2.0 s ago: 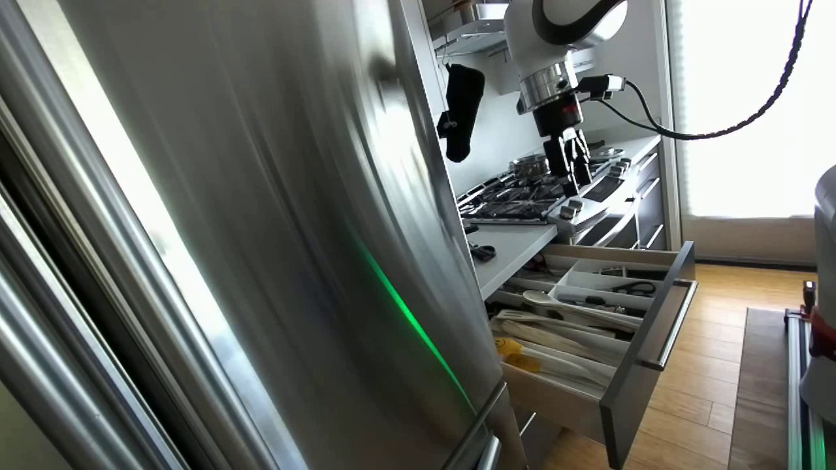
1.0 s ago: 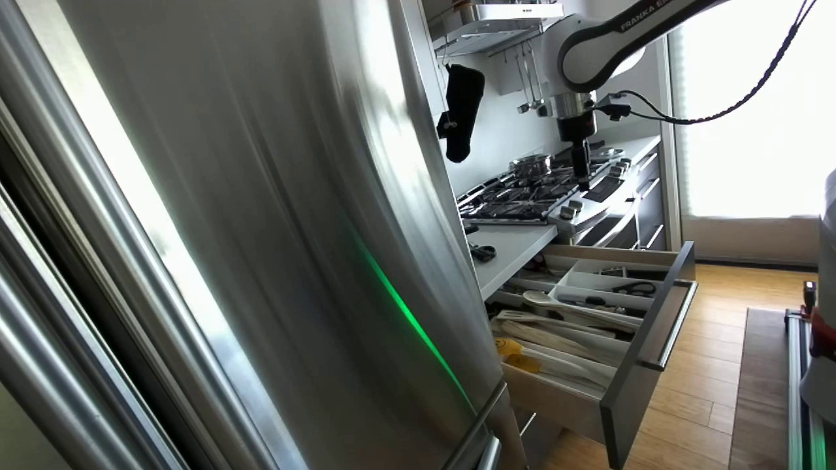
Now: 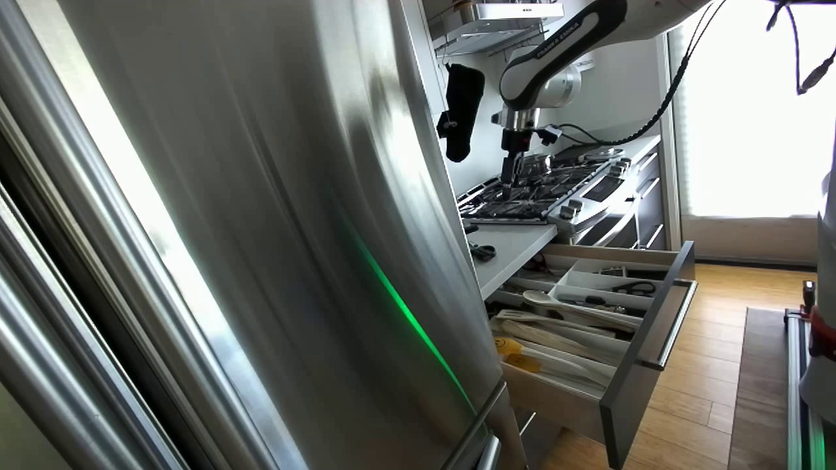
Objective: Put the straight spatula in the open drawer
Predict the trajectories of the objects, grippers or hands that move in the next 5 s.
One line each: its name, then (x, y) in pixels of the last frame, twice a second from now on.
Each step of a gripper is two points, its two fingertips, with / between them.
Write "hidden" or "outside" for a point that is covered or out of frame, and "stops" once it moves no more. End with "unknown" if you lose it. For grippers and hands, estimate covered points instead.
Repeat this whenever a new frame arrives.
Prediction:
gripper: (514, 188)/(507, 197) (511, 188)/(504, 197) (499, 189)/(493, 199) (481, 203)/(479, 214) (472, 212)/(470, 223) (466, 218)/(466, 229) (464, 225)/(464, 232) (463, 229)/(463, 234) (463, 230)/(463, 234) (459, 226)/(459, 230) (457, 225)/(458, 227)

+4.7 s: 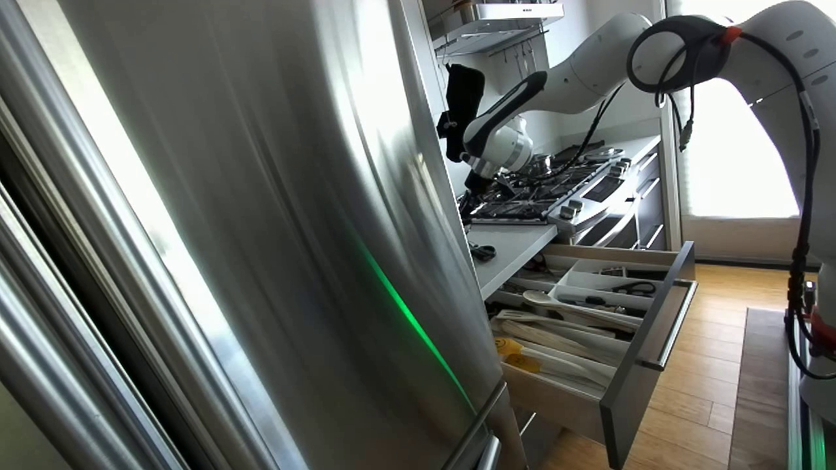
black-handled straight spatula: (444, 230) (451, 234) (484, 244) (524, 257) (551, 270) (557, 275) (564, 279) (572, 283) (581, 286) (586, 292) (589, 298)
gripper: (456, 223)/(456, 227) (463, 227)/(465, 230) (505, 238)/(508, 239) (552, 251)/(554, 252) (579, 261)/(580, 264) (577, 261)/(579, 263) (598, 273)/(598, 276) (611, 270)/(608, 274) (613, 279)/(609, 283) (614, 290)/(610, 294) (620, 300)/(615, 306)

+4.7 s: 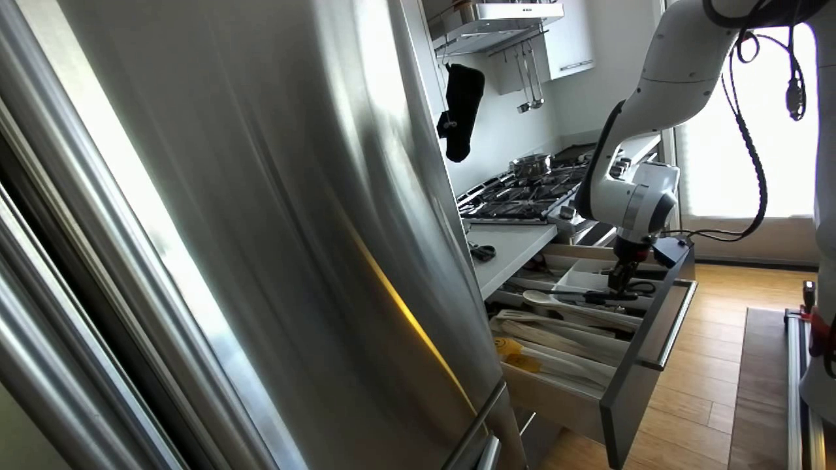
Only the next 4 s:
gripper: (617, 295)/(612, 300) (621, 302)/(616, 307) (625, 290)/(614, 303) (623, 269)/(612, 284) (612, 255)/(603, 268) (608, 212)/(595, 221) (586, 178)/(568, 186) stops

